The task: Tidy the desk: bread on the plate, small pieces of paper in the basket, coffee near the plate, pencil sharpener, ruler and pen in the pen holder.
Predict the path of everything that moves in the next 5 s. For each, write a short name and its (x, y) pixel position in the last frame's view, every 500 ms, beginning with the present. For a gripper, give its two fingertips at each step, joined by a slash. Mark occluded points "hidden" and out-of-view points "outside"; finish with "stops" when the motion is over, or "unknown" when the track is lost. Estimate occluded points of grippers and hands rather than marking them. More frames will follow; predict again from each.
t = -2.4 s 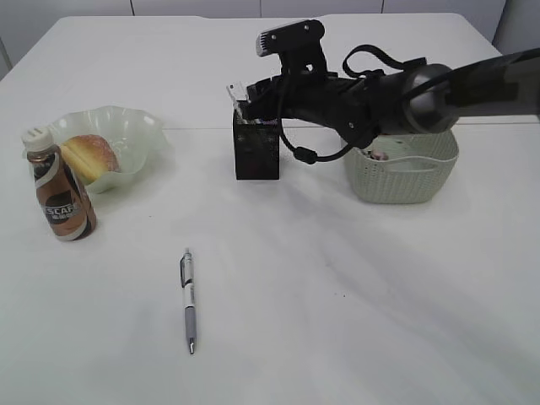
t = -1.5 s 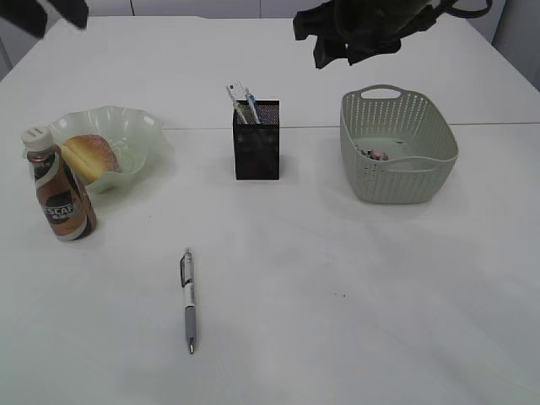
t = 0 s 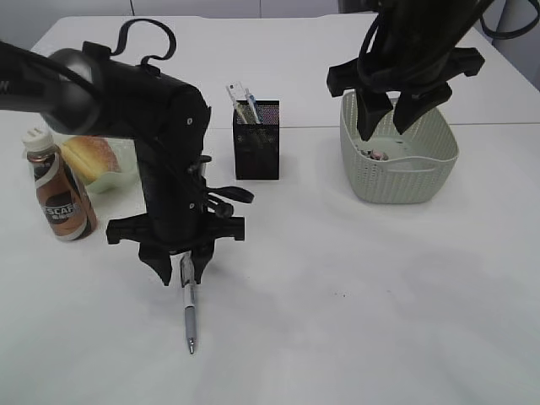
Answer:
grey and white pen: (189, 300) (189, 300) (189, 300) (192, 300) (188, 298) (181, 294) (170, 246) (157, 175) (158, 146) (174, 123) (188, 91)
robot's left gripper: (169, 278)/(195, 276) (173, 283)/(198, 280) (174, 285)/(199, 282) (183, 291)/(200, 288) (185, 284)/(192, 284) (176, 277)/(183, 278) (179, 261)/(185, 263) (164, 157)/(170, 159) (157, 138)/(163, 139) (189, 108)/(195, 109) (180, 79)/(185, 79)
robot's right gripper: (368, 133)/(398, 128) (368, 133)/(398, 128) (368, 132)/(398, 126) (368, 131)/(398, 126) (370, 130)/(400, 125) (371, 130)/(401, 124) (372, 130)/(402, 124) (373, 130)/(402, 124) (372, 130)/(401, 125) (388, 124)/(417, 117) (406, 116)/(435, 107)

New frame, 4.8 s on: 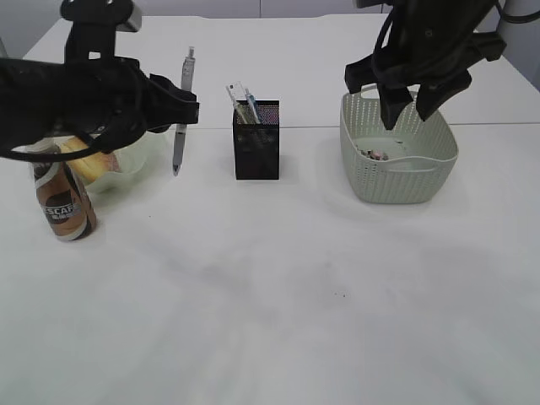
grey and white pen: (183, 111) (193, 69) (217, 47) (244, 63) (250, 79) (256, 96) (254, 125) (242, 128) stops
robot's left gripper: (184, 104)/(189, 105) (191, 63)/(196, 63) (215, 33)/(219, 33) (243, 48)/(247, 48) (254, 64)/(259, 64) (256, 81)/(261, 82) (250, 83)/(271, 86) (223, 62)/(248, 68) (156, 38)/(185, 39) (164, 63)/(194, 66) (104, 3)/(150, 8)
robot's right gripper: (393, 122)/(422, 115) (409, 114)/(439, 104) (410, 112)/(439, 102) (405, 104)/(434, 94) (405, 96)/(434, 86) (403, 94)/(431, 83) (402, 94)/(431, 83) (409, 91)/(438, 80) (407, 78)/(440, 68) (401, 82)/(433, 72) (386, 52)/(420, 46)

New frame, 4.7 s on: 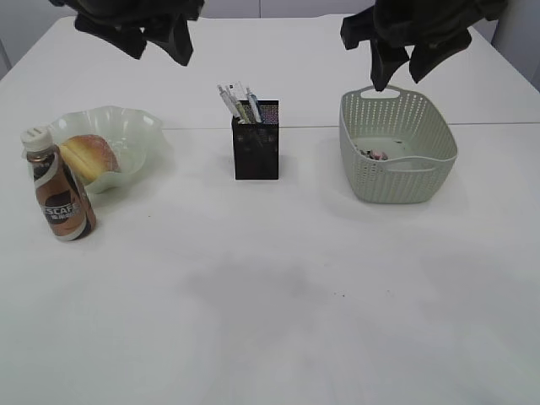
robot's left gripper: (140, 49)/(181, 54) outside outside stops
robot's right gripper: (383, 83)/(415, 76) (401, 15)/(436, 12) outside outside stops

